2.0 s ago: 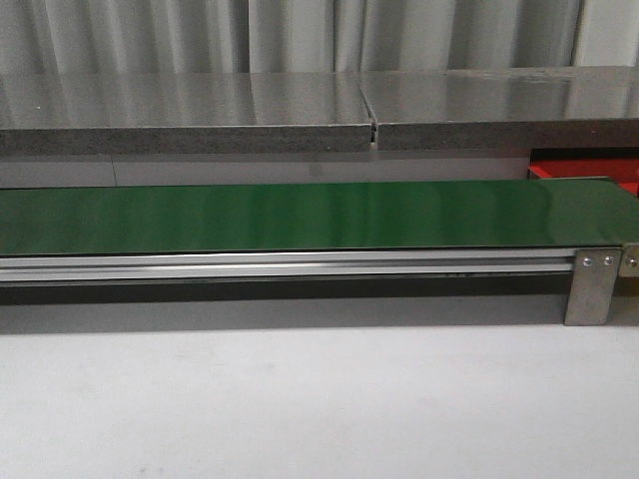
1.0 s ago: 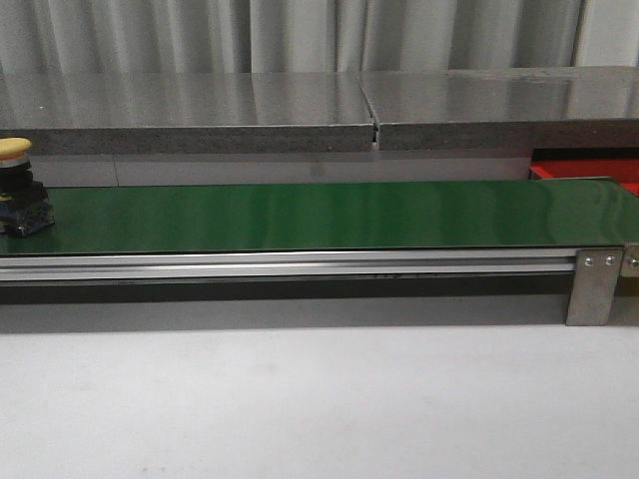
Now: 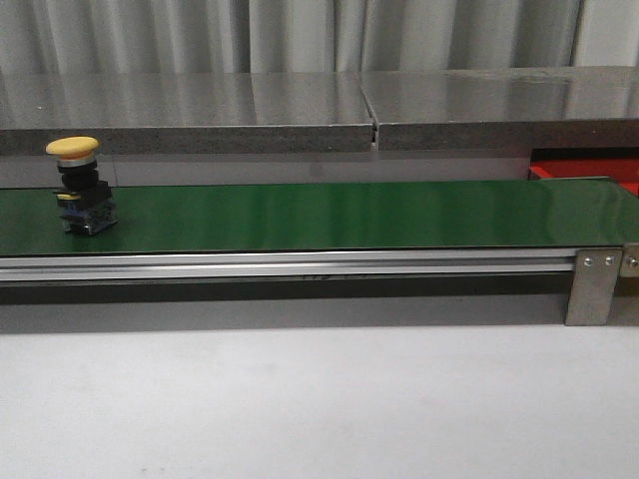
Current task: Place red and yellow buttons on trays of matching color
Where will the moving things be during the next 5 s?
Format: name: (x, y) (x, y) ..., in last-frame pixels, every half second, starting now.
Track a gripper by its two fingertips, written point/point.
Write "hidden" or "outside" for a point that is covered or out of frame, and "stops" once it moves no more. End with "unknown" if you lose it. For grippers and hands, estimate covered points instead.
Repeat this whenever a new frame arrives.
yellow push button: (82, 186) (117, 186) (149, 185) (181, 184) (213, 184) (245, 183) (277, 183) (311, 181) (336, 174) (359, 133) (413, 92)
red push button: hidden hidden hidden hidden hidden hidden (17, 187) (43, 185) (74, 185) (107, 185) (138, 184)
robot's right gripper: outside outside outside outside outside outside (427, 19)/(494, 11) (322, 119)/(383, 110) (316, 169)/(347, 163) (336, 115)/(369, 110) (493, 73)/(532, 70)

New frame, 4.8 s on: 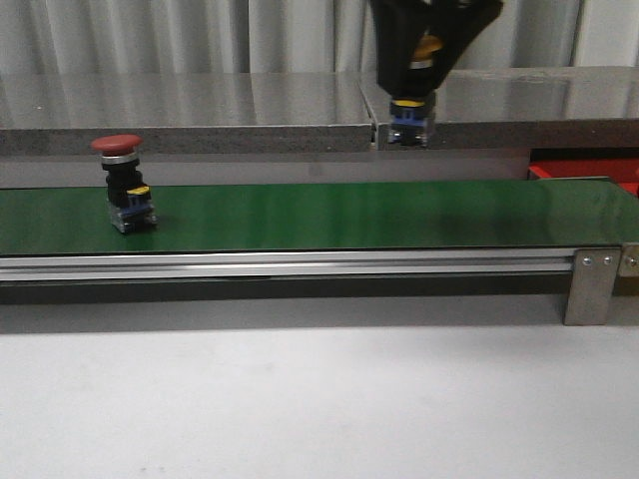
red push button: (125, 185) (158, 184) (191, 183) (223, 182) (256, 182) (289, 181) (321, 181) (353, 180) (372, 170) (434, 127) (549, 93)
robot's right gripper: (407, 77)/(443, 74) outside outside outside outside outside (551, 40)/(619, 42) (399, 133)/(444, 124) (371, 153)/(398, 147) (407, 88)/(434, 84) (572, 55)/(602, 53)

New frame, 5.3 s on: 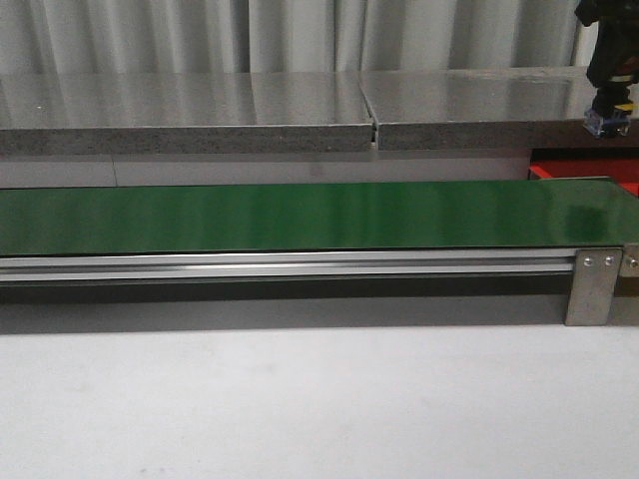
red push button: (613, 96) (626, 136) (613, 179) (615, 190) stops
robot's right gripper: (607, 75)/(637, 74) (621, 112)/outside (603, 161)/(634, 167) (598, 158)/(637, 166) (619, 96)/outside outside outside outside stops

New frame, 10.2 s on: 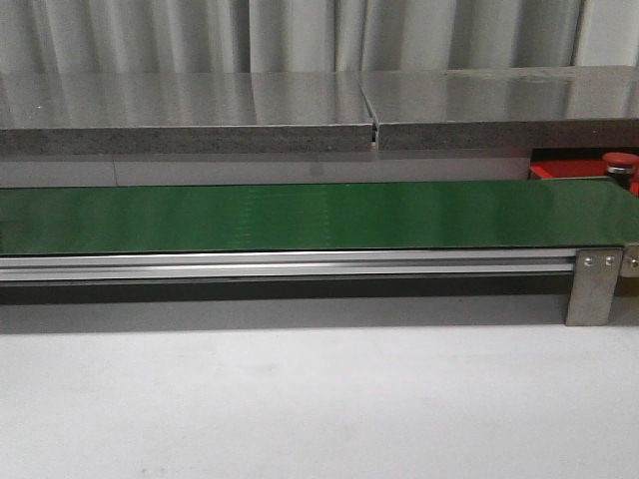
yellow push button: hidden (0, 189) (22, 187) (54, 186) (85, 185) (119, 185) (151, 185) (185, 184) (219, 184) (254, 183) (285, 182)
robot's right gripper: outside outside outside outside outside outside outside outside outside outside (384, 76)/(446, 68)

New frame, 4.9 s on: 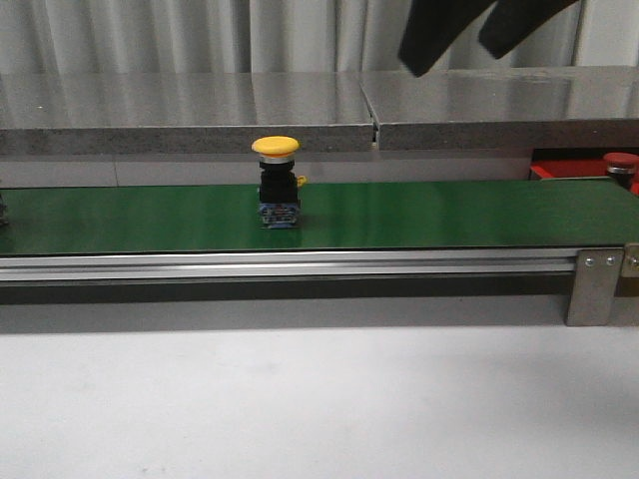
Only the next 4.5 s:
yellow push button: (279, 183) (313, 182) (334, 179) (354, 108) (582, 85) hidden hidden hidden hidden hidden
red push button: (0, 194) (8, 187) (34, 186) (65, 185) (99, 185) (134, 184) (169, 183) (203, 183) (236, 182) (268, 182)
robot's right gripper: (418, 59)/(480, 51) (322, 141)/(378, 131) (316, 162)/(345, 156) (341, 88)/(375, 87) (563, 46)/(603, 49) outside outside outside outside outside

